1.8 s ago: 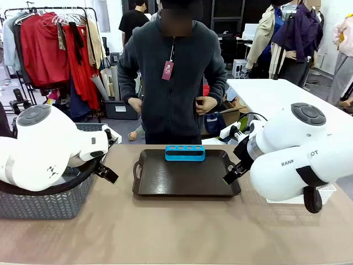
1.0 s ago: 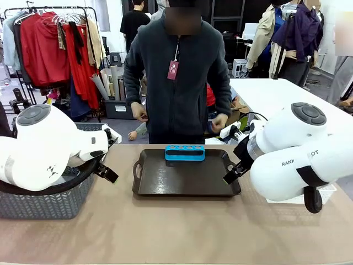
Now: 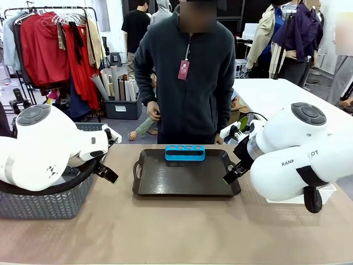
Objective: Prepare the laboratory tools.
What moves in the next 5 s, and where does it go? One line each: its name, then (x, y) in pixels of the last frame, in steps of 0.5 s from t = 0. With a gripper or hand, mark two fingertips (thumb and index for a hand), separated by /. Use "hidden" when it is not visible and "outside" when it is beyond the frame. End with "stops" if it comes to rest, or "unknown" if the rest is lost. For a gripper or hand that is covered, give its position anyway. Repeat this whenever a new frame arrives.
hand on the left: (160, 113)/(160, 117) (157, 125)/(156, 129) (154, 138)/(152, 141) (159, 143)/(156, 147) (158, 144)/(155, 149) (157, 143)/(154, 148) (158, 143)/(155, 148) (159, 143)/(156, 148) (157, 143)/(154, 149) stops
hand on the right: (215, 142)/(218, 146) (216, 143)/(219, 147) (217, 144)/(220, 149) (219, 142)/(222, 147) (218, 145)/(221, 150) (215, 145)/(218, 150) (217, 144)/(220, 149) (217, 143)/(220, 148) (215, 143)/(218, 148) (214, 144)/(217, 149) (223, 140)/(228, 143)
robot's left gripper: (115, 182)/(97, 170) (116, 183)/(99, 171) (126, 186)/(110, 175) (128, 161)/(113, 150) (127, 156)/(113, 145) (131, 152)/(118, 141) (134, 125)/(122, 115) (119, 102)/(108, 90) (113, 86)/(101, 74) (114, 80)/(102, 69) (115, 80)/(103, 69)
robot's right gripper: (244, 168)/(227, 181) (238, 171)/(221, 184) (234, 168)/(218, 181) (244, 158)/(231, 170) (250, 152)/(236, 164) (246, 147)/(233, 160) (249, 117)/(240, 131) (268, 91)/(261, 103) (273, 83)/(264, 92) (279, 76)/(270, 84) (279, 74)/(270, 83)

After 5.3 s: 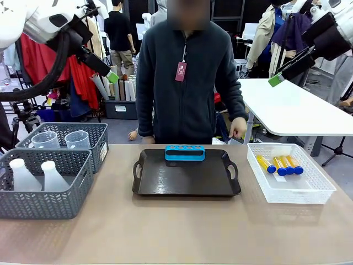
yellow test tube with blue cap: (266, 164) (266, 164) (266, 164) (269, 142) (219, 78) (197, 33) (188, 10) (186, 7) (188, 26) (195, 90) (199, 133)
hand on the right: (230, 137)/(238, 138) (256, 142)/(264, 141) (263, 165)/(277, 168) (265, 142)/(279, 140) (220, 72)/(223, 66) (196, 29)/(201, 19) (193, 7)/(197, 1) (194, 6)/(198, 3) (190, 21)/(193, 12) (193, 84)/(192, 74) (199, 128)/(196, 122)
robot's left gripper: (115, 80)/(103, 69) (115, 80)/(103, 69) (95, 95)/(84, 80) (76, 114)/(64, 99) (78, 115)/(66, 101) (77, 120)/(62, 108) (77, 130)/(58, 124) (82, 138)/(61, 135) (83, 144)/(63, 141) (83, 149)/(63, 147) (82, 151)/(69, 149)

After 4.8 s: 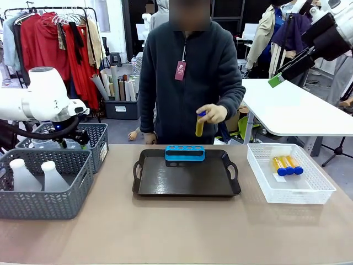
yellow test tube with blue cap: (200, 124) (198, 146) stops
yellow test tube with blue cap: (279, 166) (279, 166) (279, 166) (279, 166) (276, 158) (262, 134) (214, 73) (191, 30) hidden hidden hidden
clear plastic measuring cup: (79, 145) (81, 144) (80, 129) (78, 113) (85, 87) (93, 57) (91, 47) (91, 47) (107, 60) (133, 81) (159, 103)
hand on the right: (199, 120)/(197, 112) (199, 140)/(194, 136) (229, 149)/(232, 148) (260, 159)/(270, 161) (270, 155)/(283, 156) (257, 133)/(270, 132) (211, 74)/(217, 70) (189, 33)/(190, 26) (189, 17)/(190, 10) (193, 10)/(194, 6) (196, 3)/(197, 2)
robot's left gripper: (84, 150)/(66, 148) (80, 151)/(72, 150) (77, 149)/(74, 148) (72, 128)/(69, 128) (76, 93)/(74, 92) (78, 58)/(76, 56) (72, 45)/(70, 43) (72, 48)/(71, 47) (86, 55)/(85, 54) (121, 86)/(120, 84) (146, 106)/(145, 104)

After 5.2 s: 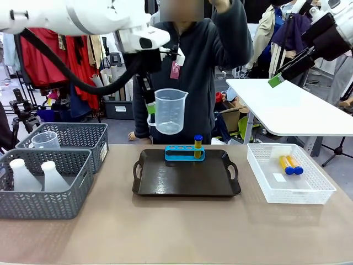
yellow test tube with blue cap: hidden (189, 54) (188, 110) (189, 134) (189, 146) stops
clear plastic measuring cup: (169, 111) (183, 130) (185, 139) (185, 139) (179, 135) (173, 131) (179, 136) (191, 147) (204, 160) (209, 164) (210, 164)
hand on the left: (152, 145)/(149, 150) (152, 145)/(150, 150) (153, 145)/(150, 150) (153, 144)/(150, 149) (155, 143)/(152, 148) (157, 143)/(155, 148) stops
hand on the right: (197, 0)/(199, 0) (190, 53)/(189, 46) (189, 108)/(187, 103) (191, 129)/(186, 125) (195, 135)/(188, 132) (207, 130)/(206, 133) (238, 136)/(246, 139) (263, 144)/(273, 146) (273, 155)/(286, 158) (278, 162)/(291, 165) (280, 165)/(293, 169)
robot's left gripper: (153, 112)/(153, 110) (169, 132)/(168, 130) (171, 140)/(170, 138) (171, 140)/(170, 138) (165, 136)/(164, 134) (159, 133)/(158, 131) (161, 135)/(160, 133) (180, 148)/(180, 146) (193, 160)/(192, 158) (197, 164)/(197, 162) (199, 165)/(197, 161)

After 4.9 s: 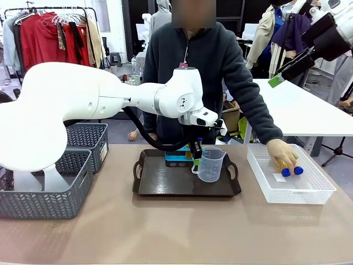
yellow test tube with blue cap: (283, 167) (282, 147) (254, 90) (212, 41) (197, 20) (193, 0) hidden hidden hidden (184, 108) (181, 132)
hand on the right: (279, 167)/(292, 173) (280, 144)/(292, 145) (251, 85)/(263, 81) (210, 36)/(215, 23) (198, 13)/(202, 2) (207, 0)/(208, 0) outside outside outside (183, 102)/(181, 94) (181, 126)/(178, 121)
robot's left gripper: (198, 165)/(197, 162) (200, 165)/(196, 156) (200, 160)/(196, 148) (196, 150)/(191, 138) (172, 124)/(166, 110) (137, 99)/(124, 86) (118, 93)/(101, 81) (121, 94)/(104, 81) (98, 91)/(77, 79) (65, 103)/(38, 93) (66, 134)/(37, 130)

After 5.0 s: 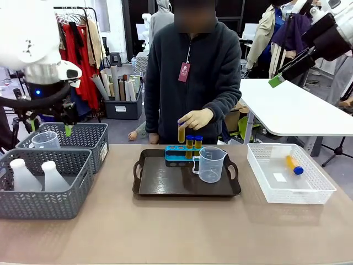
yellow test tube with blue cap: (181, 132) (181, 147) stops
orange test tube with blue cap: (294, 165) (294, 165) (294, 165) (294, 165) (294, 165) (294, 165) (294, 165) (287, 165) (252, 119) (209, 61) (194, 36)
white plastic conical flask: (55, 181) (55, 181) (55, 181) (55, 181) (55, 181) (55, 181) (55, 181) (53, 175) (46, 142) (53, 100) (62, 79)
hand on the right: (181, 126)/(178, 121) (181, 142)/(178, 138) (196, 138)/(195, 139) (211, 135)/(213, 139) (215, 143)/(221, 147) (221, 145)/(224, 150) (281, 155)/(295, 158) (280, 162)/(294, 166) (248, 118)/(260, 117) (205, 64)/(219, 46) (190, 38)/(209, 15)
robot's left gripper: (66, 134)/(37, 130) (60, 148)/(31, 149) (61, 150)/(32, 150) (62, 157)/(33, 158) (63, 167)/(35, 168) (62, 169)/(36, 171) (56, 172)/(44, 173) (55, 167)/(42, 168) (43, 130)/(30, 130) (53, 85)/(39, 84) (71, 53)/(57, 52)

